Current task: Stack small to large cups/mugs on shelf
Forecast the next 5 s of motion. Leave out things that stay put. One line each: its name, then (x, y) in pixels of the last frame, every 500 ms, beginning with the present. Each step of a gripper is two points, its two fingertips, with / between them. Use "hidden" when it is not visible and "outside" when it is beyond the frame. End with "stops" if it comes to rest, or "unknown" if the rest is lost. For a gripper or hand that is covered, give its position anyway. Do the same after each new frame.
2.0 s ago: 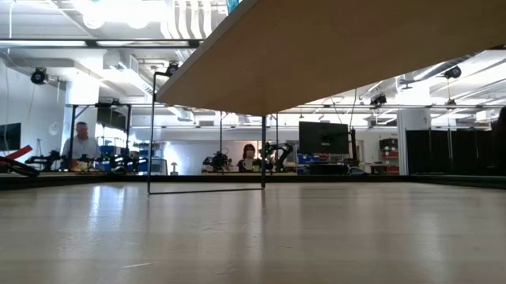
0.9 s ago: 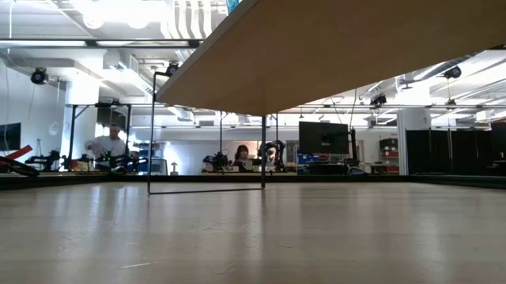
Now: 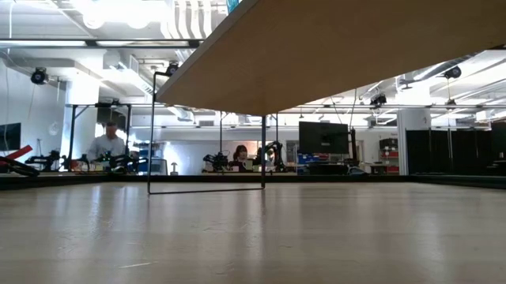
left gripper: outside outside outside outside outside outside outside outside (130, 0)/(136, 7) (123, 8)/(129, 17) (114, 18)/(121, 28)

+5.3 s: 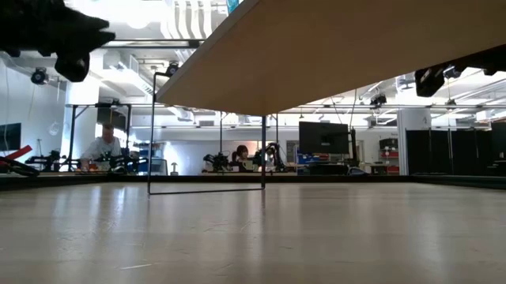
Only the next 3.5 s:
left gripper: (109, 24)/(115, 35) (109, 34)/(118, 47) (111, 44)/(119, 56) (112, 52)/(120, 63) stops
right gripper: (396, 49)/(393, 58) (398, 54)/(395, 63) (397, 60)/(395, 67) (397, 68)/(395, 74) (397, 82)/(395, 88) stops

